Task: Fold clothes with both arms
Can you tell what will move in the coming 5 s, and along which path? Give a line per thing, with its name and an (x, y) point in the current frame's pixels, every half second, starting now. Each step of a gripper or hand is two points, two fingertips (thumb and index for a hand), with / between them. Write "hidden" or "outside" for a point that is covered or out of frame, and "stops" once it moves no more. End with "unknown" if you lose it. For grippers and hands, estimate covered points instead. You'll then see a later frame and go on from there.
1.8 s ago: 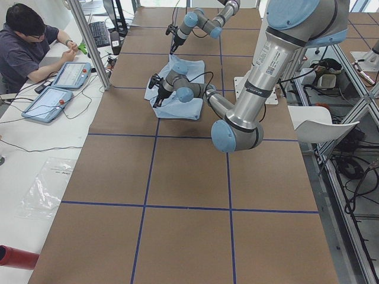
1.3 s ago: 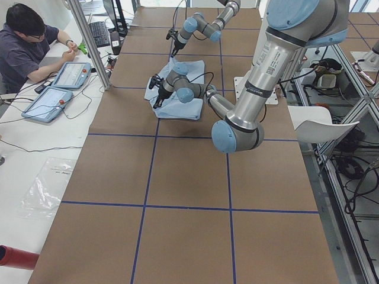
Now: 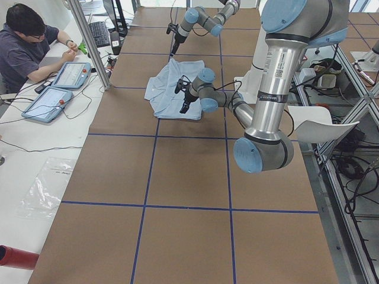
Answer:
light blue shirt: (177, 91) (177, 91) (177, 91) (177, 91) (176, 94) (175, 96) (166, 107) (158, 111) stops
robot's left gripper: (181, 112)/(185, 101) (190, 116)/(194, 104) (192, 118)/(195, 108) (196, 119)/(198, 110) (198, 115)/(198, 115) (180, 124)/(180, 124) (135, 129)/(135, 129) (115, 121)/(116, 121) (120, 128)/(127, 121) (122, 130)/(131, 120) (123, 131)/(132, 121)
robot's right gripper: (171, 56)/(174, 49) (172, 57)/(174, 49) (172, 57)/(174, 49) (172, 57)/(174, 50) (172, 57)/(175, 50) (173, 58)/(175, 51) (174, 60)/(176, 52) (174, 62)/(176, 55) (166, 72)/(171, 66) (162, 84)/(168, 79) (161, 89)/(166, 85)

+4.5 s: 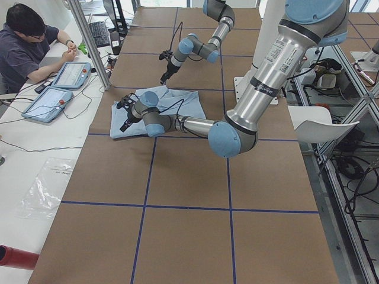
light blue shirt: (157, 112) (157, 112) (159, 109) (161, 105) (164, 100) (167, 96) (170, 92) stops
robot's right gripper: (162, 84)/(168, 79) (161, 89)/(166, 85) (162, 90)/(166, 87) (164, 88)/(164, 88) (172, 76)/(172, 76) (179, 69)/(179, 69) (177, 66)/(180, 62) (176, 68)/(178, 60) (174, 85)/(176, 75) (175, 91)/(177, 80) (177, 91)/(178, 80)

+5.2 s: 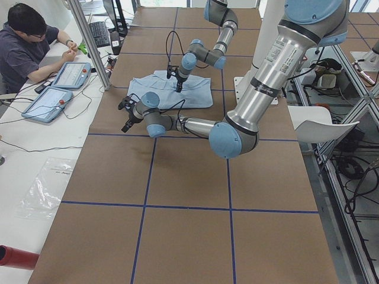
robot's left gripper: (124, 130)/(133, 120) (124, 130)/(133, 120) (124, 130)/(133, 120) (125, 132)/(134, 121) (126, 132)/(135, 122) (126, 129)/(135, 119) (144, 118)/(152, 106) (180, 98)/(184, 85) (201, 102)/(203, 91) (208, 107)/(208, 98) (209, 108)/(210, 101)
robot's right gripper: (177, 91)/(178, 80) (177, 91)/(178, 79) (178, 87)/(179, 75) (178, 71)/(177, 59) (177, 55)/(174, 43) (178, 55)/(176, 45) (182, 56)/(181, 49) (184, 54)/(185, 50) stops

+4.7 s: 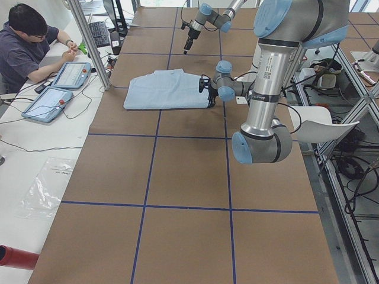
robot's right gripper: (184, 55)/(185, 50) (185, 55)/(185, 50) (185, 55)/(185, 51) (186, 56)/(187, 52) (193, 67)/(199, 63) (201, 74)/(209, 73) (202, 78)/(209, 77) (202, 81)/(210, 80) (202, 82)/(210, 81) stops

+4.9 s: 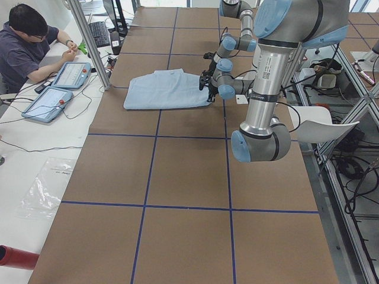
light blue shirt: (169, 91) (169, 91) (169, 91) (170, 90) (176, 88) (183, 86) (186, 85) (180, 87) (178, 88) stops
hand on the right: (74, 49)/(78, 50) (74, 49)/(78, 50) (74, 49)/(78, 50) (70, 47)/(73, 47) (46, 38)/(45, 34) (36, 31)/(33, 25) (39, 28)/(36, 22) (40, 25)/(37, 19) (47, 29)/(45, 25) (58, 37)/(59, 35) (70, 46)/(72, 45)
robot's left gripper: (208, 102)/(208, 101) (208, 101)/(208, 101) (209, 101)/(209, 101) (209, 100)/(209, 100) (210, 91)/(210, 91) (220, 71)/(220, 71) (208, 72)/(208, 72) (179, 79)/(179, 79) (160, 90)/(160, 90) (154, 101)/(154, 101) (153, 102)/(153, 102)
robot's right gripper: (202, 84)/(209, 83) (203, 85)/(207, 85) (204, 84)/(204, 84) (203, 83)/(203, 83) (206, 72)/(206, 72) (213, 58)/(213, 58) (208, 56)/(208, 56) (184, 61)/(184, 61) (163, 76)/(163, 76) (159, 81)/(159, 81) (159, 82)/(159, 82)

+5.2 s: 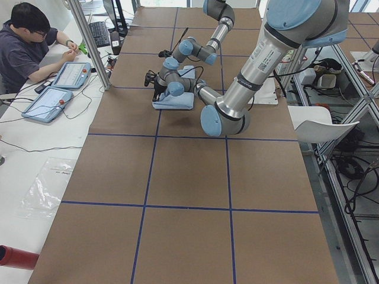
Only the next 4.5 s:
robot's left gripper: (153, 102)/(154, 102) (152, 101)/(154, 95) (152, 101)/(156, 91) (157, 103)/(161, 94) (155, 105)/(159, 95) (150, 106)/(153, 97) (148, 106)/(150, 97) (151, 99)/(154, 89) (153, 103)/(161, 94) (141, 144)/(154, 133)
robot's right gripper: (159, 82)/(159, 82) (156, 82)/(161, 79) (155, 77)/(161, 72) (157, 70)/(162, 65) (158, 70)/(162, 65) (158, 70)/(162, 65) (158, 70)/(162, 65) (159, 65)/(162, 59) (167, 43)/(168, 37) (178, 15)/(176, 9)

